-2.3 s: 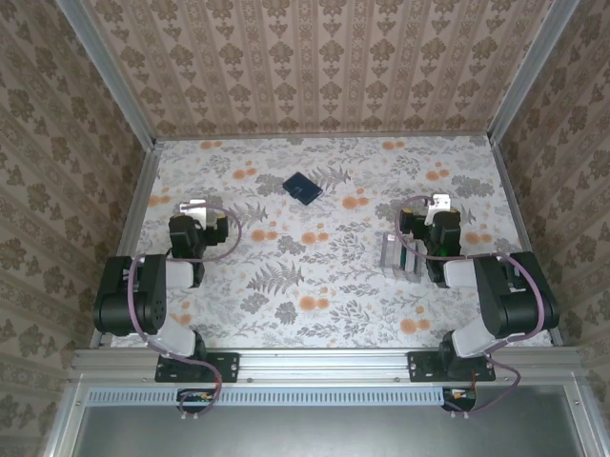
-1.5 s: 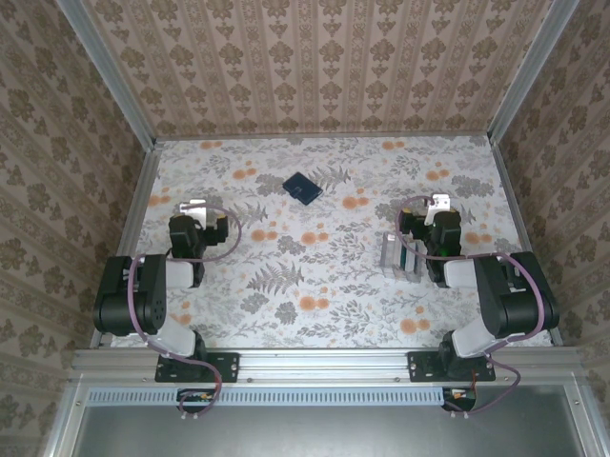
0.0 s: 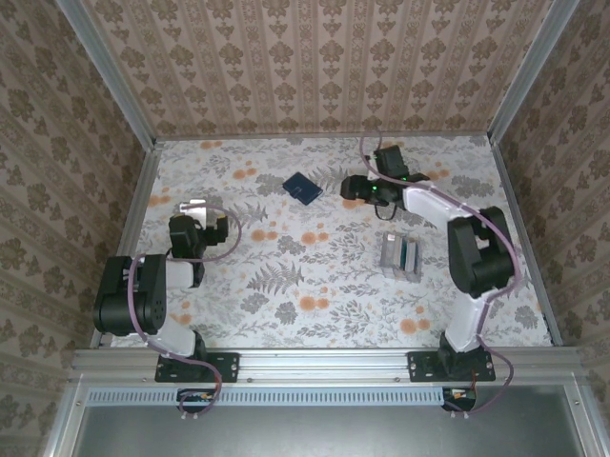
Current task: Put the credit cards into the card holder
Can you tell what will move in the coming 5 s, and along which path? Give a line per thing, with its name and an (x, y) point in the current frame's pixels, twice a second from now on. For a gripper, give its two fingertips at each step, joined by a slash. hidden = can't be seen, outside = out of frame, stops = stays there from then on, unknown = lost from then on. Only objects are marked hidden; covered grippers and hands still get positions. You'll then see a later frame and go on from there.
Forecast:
navy blue card holder: (302, 189) (302, 189) (301, 189) (295, 192) (288, 196) (285, 197) (286, 197) (287, 196) (285, 198) (298, 214) (319, 259)
robot's left gripper: (188, 214)/(220, 214) (188, 214)/(220, 214) (188, 214)/(220, 214) (188, 214)/(220, 214) (183, 210)/(217, 208) (196, 213)/(223, 198) (265, 203)/(274, 197) (284, 203)/(286, 202) (284, 203)/(286, 201) (269, 202)/(282, 193) (266, 233)/(282, 224)
robot's right gripper: (347, 189)/(367, 192) (319, 187)/(333, 191) (311, 182)/(323, 187) (308, 193)/(313, 195) (307, 207)/(307, 207) (300, 198)/(309, 201) (295, 197)/(306, 199) (293, 199)/(304, 203) (293, 203)/(295, 204) (308, 220)/(310, 220) (327, 262)/(329, 260)

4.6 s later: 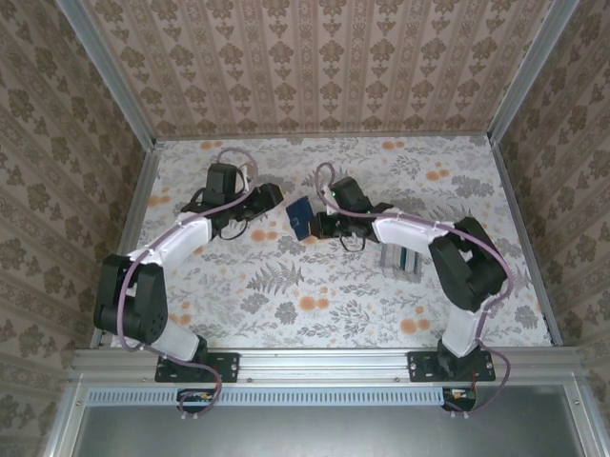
navy blue card holder: (301, 218) (323, 269) (323, 269) hidden (319, 268) (322, 266) (319, 263) (316, 259) (318, 259) (318, 260) (315, 265)
robot's left gripper: (269, 203)/(284, 195) (267, 236)/(283, 227) (277, 237)/(292, 228) (276, 237)/(292, 228) (279, 241)/(293, 232) (298, 262)/(313, 254) (305, 269)/(315, 263) (310, 265)/(312, 264) (313, 262)/(314, 261) (313, 263)/(314, 262) (303, 270)/(320, 263)
robot's right gripper: (311, 227)/(314, 227) (327, 267)/(331, 265) (325, 273)/(332, 270) (325, 260)/(332, 256) (314, 270)/(331, 263) (328, 262)/(344, 258) (325, 269)/(332, 268) (323, 271)/(331, 270) (318, 254)/(331, 253) (329, 252)/(330, 252) (337, 256)/(338, 256)

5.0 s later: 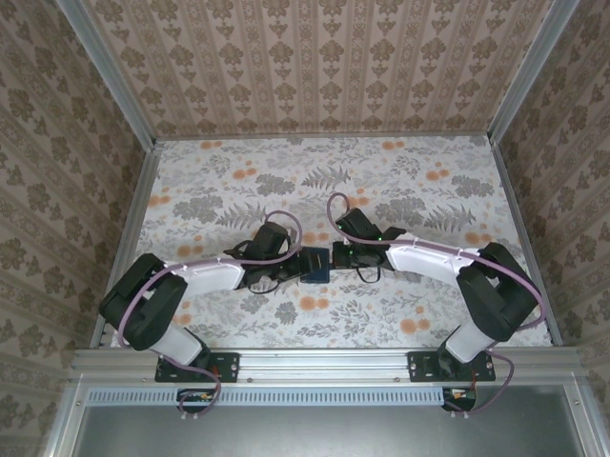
robot's left gripper: (303, 270)/(320, 263) (301, 263)/(325, 257) (303, 264)/(324, 258) (309, 263)/(325, 259) (311, 263)/(323, 260) (313, 255)/(319, 254) (313, 251)/(314, 251) (308, 259)/(308, 259) (301, 264)/(301, 264) stops
robot's right gripper: (337, 256)/(338, 256) (329, 246)/(330, 246) (331, 250)/(332, 250) (332, 247)/(332, 247) (332, 247)/(333, 247) (342, 247)/(343, 247) (347, 247)/(348, 246) (335, 256)/(350, 256) (337, 258)/(346, 258) (336, 260)/(343, 261) (333, 262)/(342, 264)

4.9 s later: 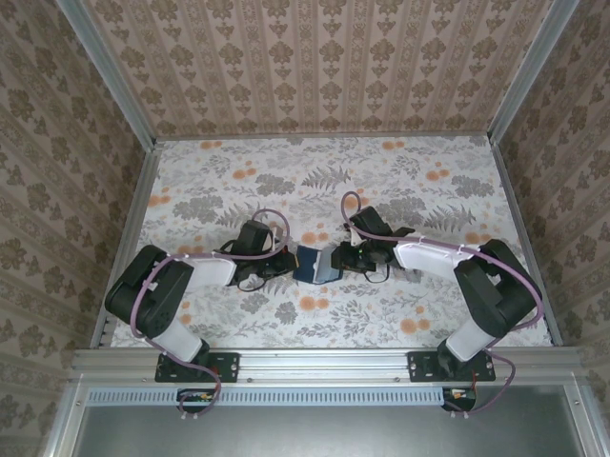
robot's left gripper: (299, 263)/(299, 263) (300, 263)/(301, 263) (296, 263)/(306, 259) (295, 263)/(311, 256) (294, 262)/(309, 256) (296, 265)/(296, 265) (293, 261)/(293, 261) stops
robot's right gripper: (334, 262)/(342, 263) (330, 260)/(340, 261) (332, 261)/(338, 262) (331, 261)/(337, 261) (328, 260)/(335, 261) (330, 255)/(346, 252) (300, 257)/(314, 252) (320, 258)/(334, 255) (390, 238)/(418, 238) (394, 251)/(420, 249) (410, 245)/(424, 245)

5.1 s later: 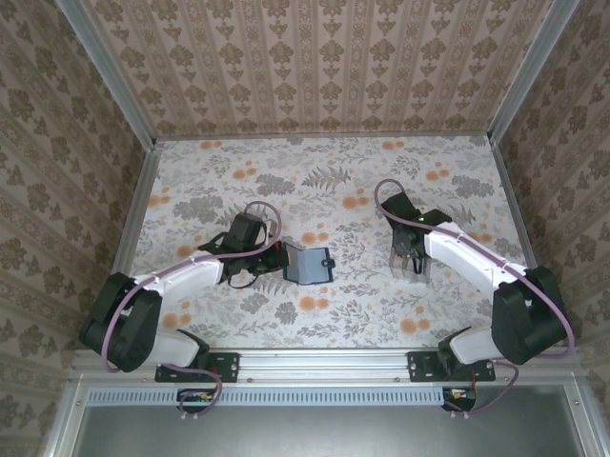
blue credit card: hidden hidden (361, 245) (318, 266) (309, 268) (306, 270) (308, 270) (307, 270) (306, 268) stops
robot's left gripper: (290, 259)/(290, 259) (290, 259)/(290, 259) (289, 260)/(289, 260) (275, 264)/(284, 260) (279, 263)/(279, 263) stops
robot's right gripper: (411, 245)/(424, 245) (415, 244)/(416, 244) (369, 238)/(370, 238) (325, 257)/(325, 257) (315, 258)/(315, 258) (314, 261)/(314, 261) (317, 262)/(318, 262) (315, 263)/(316, 263) (316, 259)/(317, 259) (316, 258)/(317, 259) (310, 261)/(311, 261)

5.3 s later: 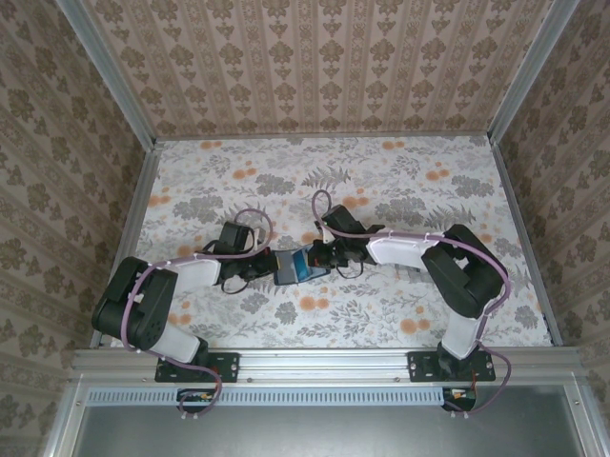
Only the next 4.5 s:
blue credit card: (301, 265) (299, 262) (299, 260) (296, 259) (292, 260) (291, 261) (293, 263) (293, 262) (291, 260) (288, 259)
robot's right gripper: (309, 260)/(310, 260) (307, 259)/(307, 259) (307, 258)/(308, 258) (305, 256)/(306, 256) (299, 258)/(300, 259) (296, 260)/(296, 260) (298, 263)/(302, 264) (298, 263)/(298, 263) (296, 259)/(297, 260) (291, 260)/(294, 261)

